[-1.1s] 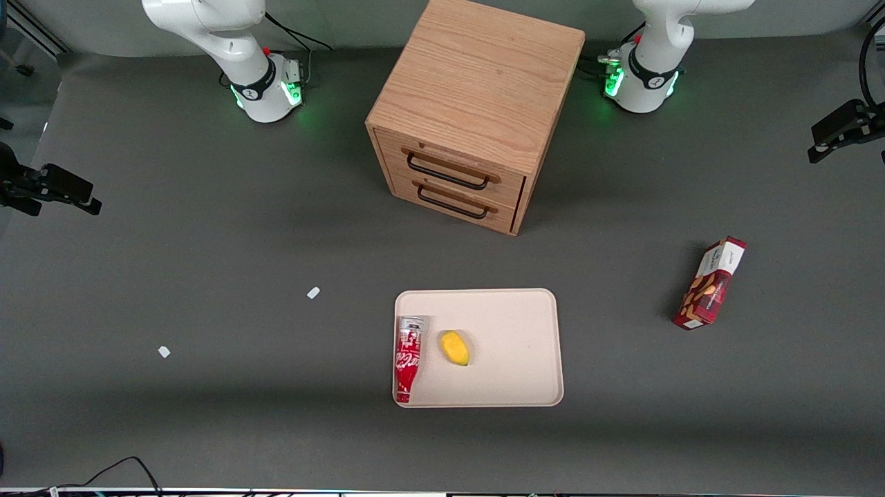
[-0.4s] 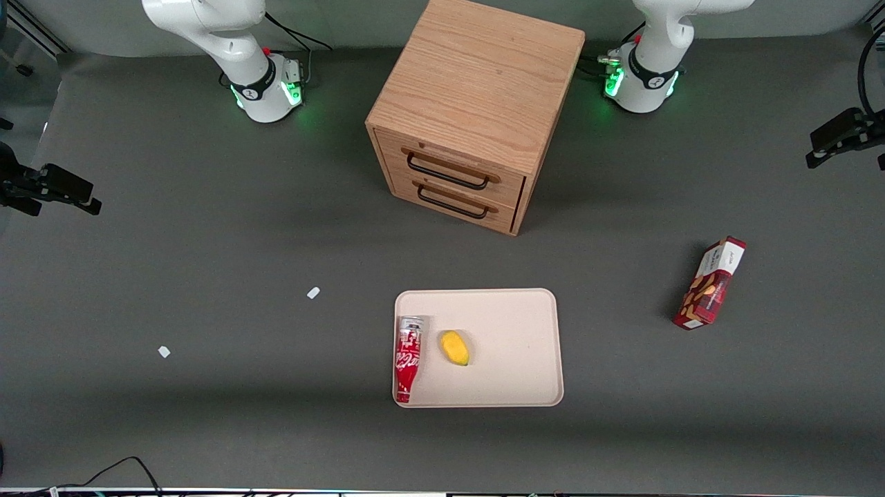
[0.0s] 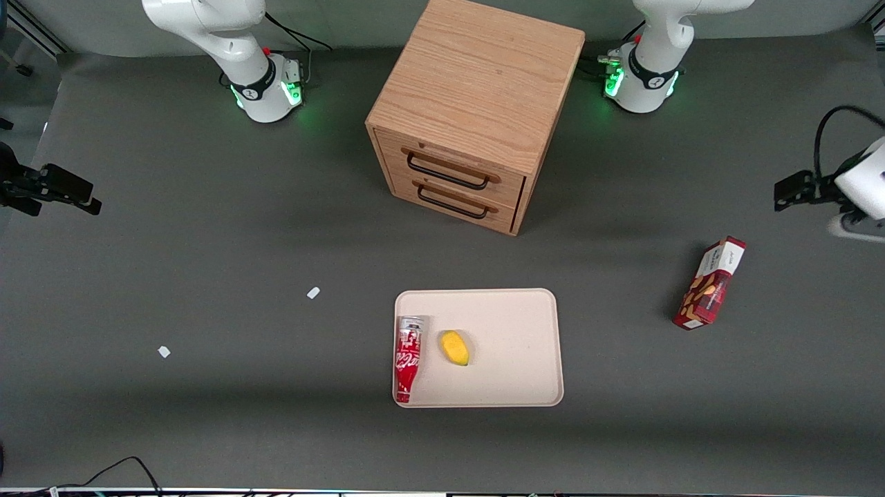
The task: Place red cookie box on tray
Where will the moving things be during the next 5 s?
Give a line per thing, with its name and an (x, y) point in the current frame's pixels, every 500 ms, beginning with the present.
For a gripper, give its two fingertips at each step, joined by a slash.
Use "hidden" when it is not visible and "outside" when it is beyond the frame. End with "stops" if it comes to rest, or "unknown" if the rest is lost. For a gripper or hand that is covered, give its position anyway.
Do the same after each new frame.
red cookie box: (711, 283) (711, 283) (711, 283) (711, 283) (713, 282) (724, 281) (680, 291) (593, 309) (552, 332) (546, 340) (546, 340)
gripper: (777, 207)/(838, 215) (737, 243)/(786, 257) (705, 273)/(746, 289) (695, 278)/(731, 291) (707, 283)/(714, 286) (730, 281)/(736, 284) (673, 276)/(680, 277) (584, 313)/(591, 313) (541, 334)/(547, 334) (542, 341)/(547, 341) (533, 347)/(565, 346)

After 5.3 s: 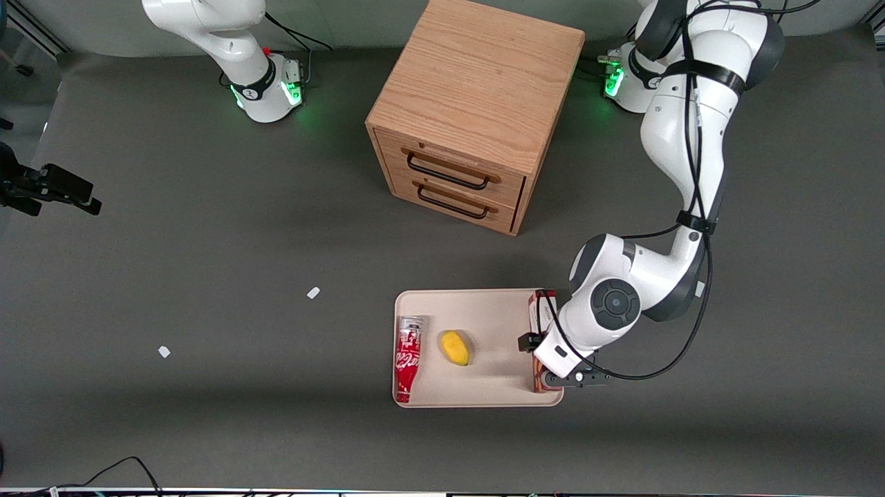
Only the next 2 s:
gripper: (530, 349)/(569, 347) (537, 350)/(579, 347) (598, 317)/(645, 310) (699, 246)/(753, 240) (777, 170)/(841, 166)

